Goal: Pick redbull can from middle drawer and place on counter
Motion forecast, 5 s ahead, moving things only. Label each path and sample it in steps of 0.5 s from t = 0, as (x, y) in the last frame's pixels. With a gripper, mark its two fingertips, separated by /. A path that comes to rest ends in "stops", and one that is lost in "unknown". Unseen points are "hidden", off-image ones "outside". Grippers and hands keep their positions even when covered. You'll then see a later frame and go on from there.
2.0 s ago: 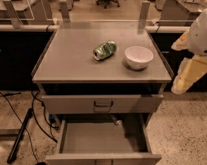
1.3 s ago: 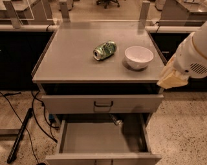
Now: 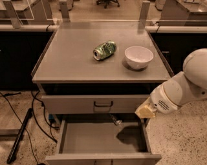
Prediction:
robot gripper with yellow fingers: (136, 114)/(138, 110) (129, 120)/(131, 117) (129, 120)/(131, 117) (129, 124)/(131, 121) (130, 135)/(132, 132) (128, 135)/(130, 132) (127, 134)/(129, 131) (125, 134)/(127, 131) (121, 132)/(124, 130) (119, 132)/(121, 129) (115, 131)/(118, 129)

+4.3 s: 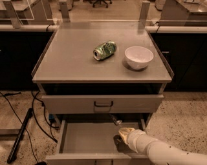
robot gripper with yellow fingers: (119, 131)/(122, 129) (117, 132)/(120, 129) (113, 130)/(116, 127) (111, 128)/(114, 125) (110, 124)/(114, 121) (108, 124)/(116, 119) (105, 126)/(121, 116) (105, 125)/(120, 115) (104, 122)/(119, 114) (105, 121)/(117, 114) (107, 120)/(117, 115)

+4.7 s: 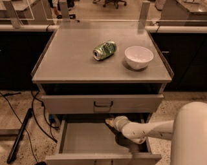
blue and silver Red Bull can: (115, 119) (115, 119) (115, 119) (115, 120) (115, 122) (116, 125) (119, 126) (120, 125) (120, 124) (122, 125) (125, 126)
robot gripper with yellow fingers: (105, 120)/(116, 114) (108, 121)/(117, 115) (110, 121)/(118, 117) (113, 123)/(119, 118) (115, 127)/(121, 121) (117, 131)/(123, 123) (120, 132)/(126, 124) (121, 132)/(128, 123) (122, 131)/(127, 121) (125, 132)/(129, 121) (129, 133)/(131, 120)

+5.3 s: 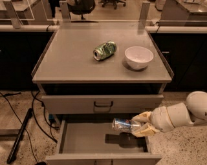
blue and silver Red Bull can: (126, 126) (125, 122) (123, 118) (121, 111) (116, 100) (112, 88) (108, 77) (107, 71) (105, 68) (101, 66) (98, 65)
robot gripper with yellow fingers: (132, 133)/(133, 119) (130, 130)/(131, 114) (129, 126)/(129, 109) (126, 120)/(126, 102) (121, 108)/(122, 91) (117, 97)/(118, 80) (113, 84)/(115, 69) (112, 77)/(115, 63) (110, 74)/(112, 60) (106, 72)/(109, 59) (103, 71)/(106, 58)

